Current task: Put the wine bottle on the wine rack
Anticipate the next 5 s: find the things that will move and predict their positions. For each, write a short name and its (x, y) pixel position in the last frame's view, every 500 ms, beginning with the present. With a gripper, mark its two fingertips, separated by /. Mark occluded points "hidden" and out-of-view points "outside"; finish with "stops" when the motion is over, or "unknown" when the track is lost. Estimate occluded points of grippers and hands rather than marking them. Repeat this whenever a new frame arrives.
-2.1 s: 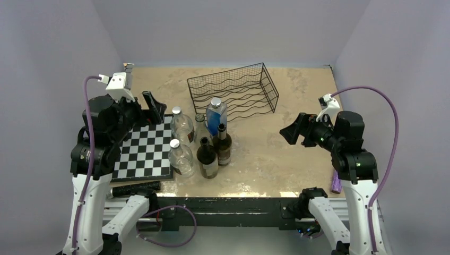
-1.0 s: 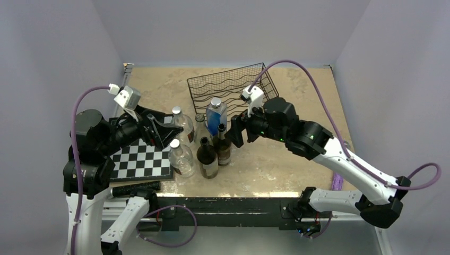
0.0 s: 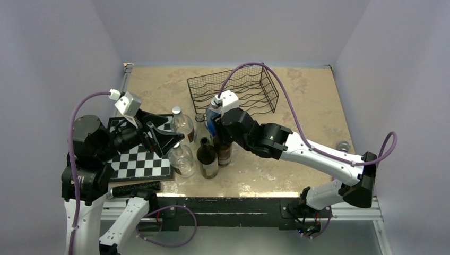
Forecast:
brown wine bottle with gold label: (223, 147) (236, 145) (263, 141) (284, 153) (283, 165) (282, 170) (283, 161) (285, 143) (276, 140) (271, 136) (270, 136)
robot's left gripper: (169, 119)/(183, 134) (174, 121)/(186, 139) (214, 120)/(215, 141) (256, 130)/(257, 151) (276, 163)/(270, 185) (286, 170)/(280, 192) (290, 170)/(286, 189) (282, 130)/(283, 154) (274, 122)/(269, 143) (272, 117)/(266, 136) (271, 116)/(265, 135)
robot's right gripper: (216, 129)/(227, 124) (228, 128)/(235, 125) (271, 116)/(279, 112) (294, 131)/(301, 126) (293, 137)/(298, 131) (291, 139)/(296, 134) (299, 138)/(304, 133) (315, 142)/(328, 131) (312, 143)/(326, 134) (281, 155)/(295, 148) (282, 163)/(294, 156)

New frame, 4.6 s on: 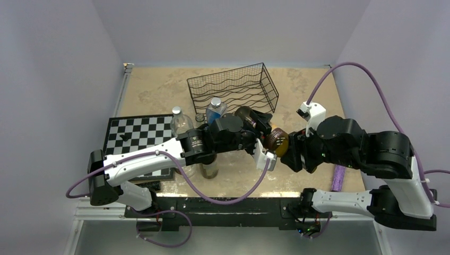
brown wine bottle with gold label: (269, 135) (270, 136) (272, 135) (277, 129) (287, 112) (269, 126) (259, 135) (261, 131) (262, 118) (263, 111) (262, 104)
robot's left gripper: (272, 116)/(266, 136) (271, 116)/(265, 134) (273, 116)/(267, 134) (274, 104)/(271, 126) (262, 103)/(264, 122) (212, 69)/(236, 94) (184, 92)/(209, 111) (179, 105)/(202, 123) (178, 107)/(200, 126) (176, 109)/(197, 127) (177, 111)/(198, 130)
robot's right gripper: (281, 158)/(295, 151) (282, 163)/(294, 157) (285, 163)/(292, 160) (288, 156)/(295, 153) (296, 144)/(303, 142) (281, 156)/(287, 155) (264, 160)/(270, 159) (267, 153)/(273, 152) (266, 141)/(272, 141) (265, 133)/(271, 133) (261, 124)/(267, 125)

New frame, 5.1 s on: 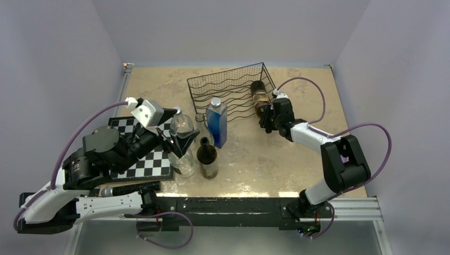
dark green wine bottle with white label: (207, 160) (207, 160) (207, 160) (207, 160) (207, 160) (207, 160) (207, 160) (207, 160) (229, 162) (245, 163) (245, 170)
robot's left gripper: (178, 111)/(199, 130) (180, 112)/(200, 132) (182, 113)/(201, 134) (174, 116)/(193, 137) (169, 124)/(186, 145) (162, 127)/(180, 148) (158, 132)/(176, 152) (163, 135)/(180, 155) (195, 146)/(208, 167) (225, 157)/(233, 179) (239, 163)/(243, 185)
robot's right gripper: (261, 122)/(266, 123) (256, 116)/(261, 117) (253, 112)/(267, 116) (267, 105)/(286, 107) (243, 134)/(261, 125) (203, 149)/(215, 133) (194, 153)/(205, 139) (200, 147)/(205, 141) (226, 147)/(232, 141) (250, 142)/(256, 137) (248, 150)/(254, 145)

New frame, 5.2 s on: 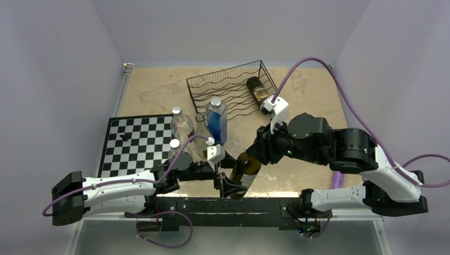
dark green wine bottle with white label: (245, 173) (242, 173) (245, 166) (251, 151) (249, 145) (245, 144) (246, 144) (248, 143) (249, 143) (252, 137) (265, 131)
robot's left gripper: (243, 166)/(246, 188) (245, 177)/(244, 196) (245, 168)/(246, 189) (240, 144)/(244, 167) (231, 124)/(235, 148) (230, 119)/(231, 140) (233, 118)/(234, 138) (235, 116)/(236, 135) (236, 117)/(235, 136) (235, 113)/(238, 136) (234, 113)/(240, 138)
robot's right gripper: (248, 149)/(253, 144) (247, 148)/(252, 143) (251, 154)/(260, 141) (269, 150)/(284, 134) (278, 151)/(290, 136) (265, 161)/(280, 146) (261, 169)/(274, 154) (267, 167)/(273, 161) (267, 168)/(273, 162) (274, 163)/(280, 158) (290, 158)/(297, 154)

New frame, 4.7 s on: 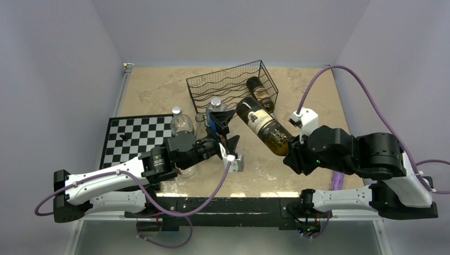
dark green wine bottle with white label: (267, 129) (264, 133) (257, 136) (253, 136) (253, 132) (252, 127) (247, 117) (241, 104) (240, 99) stops
robot's left gripper: (235, 112)/(239, 135) (218, 111)/(231, 139) (185, 110)/(205, 133) (177, 123)/(195, 145) (168, 128)/(186, 149) (166, 131)/(183, 152) (167, 133)/(185, 153) (172, 132)/(189, 153) (176, 133)/(193, 154) (174, 133)/(190, 155) (170, 133)/(186, 155)
robot's right gripper: (285, 159)/(291, 155) (283, 161)/(290, 157) (266, 164)/(272, 162) (259, 160)/(265, 158) (258, 155)/(264, 154) (254, 150)/(260, 149) (250, 141)/(256, 140) (245, 125)/(250, 124) (243, 120)/(248, 119) (238, 113)/(253, 113) (246, 108)/(260, 108)

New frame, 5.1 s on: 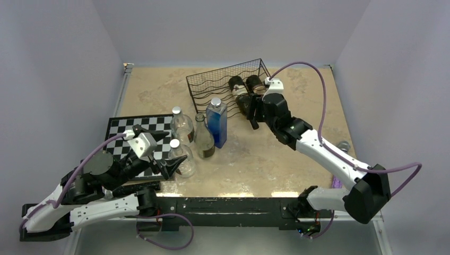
blue square bottle: (217, 124) (217, 124) (217, 124) (217, 124) (217, 124) (217, 124) (221, 124) (243, 143) (248, 160) (243, 159) (241, 160)
robot's left gripper: (170, 133)/(187, 155) (172, 131)/(189, 153) (167, 134)/(183, 156) (162, 137)/(178, 159) (162, 138)/(178, 159) (164, 138)/(179, 159) (164, 138)/(179, 159) (180, 141)/(195, 162) (222, 155)/(232, 176) (237, 160)/(246, 181) (237, 160)/(245, 177)
robot's right gripper: (248, 109)/(262, 108) (251, 110)/(266, 108) (237, 112)/(249, 107) (213, 117)/(233, 105) (211, 116)/(229, 102) (211, 117)/(225, 105) (216, 118)/(228, 109) (242, 131)/(255, 124) (253, 148)/(265, 144) (250, 146)/(262, 144) (250, 146)/(262, 145)

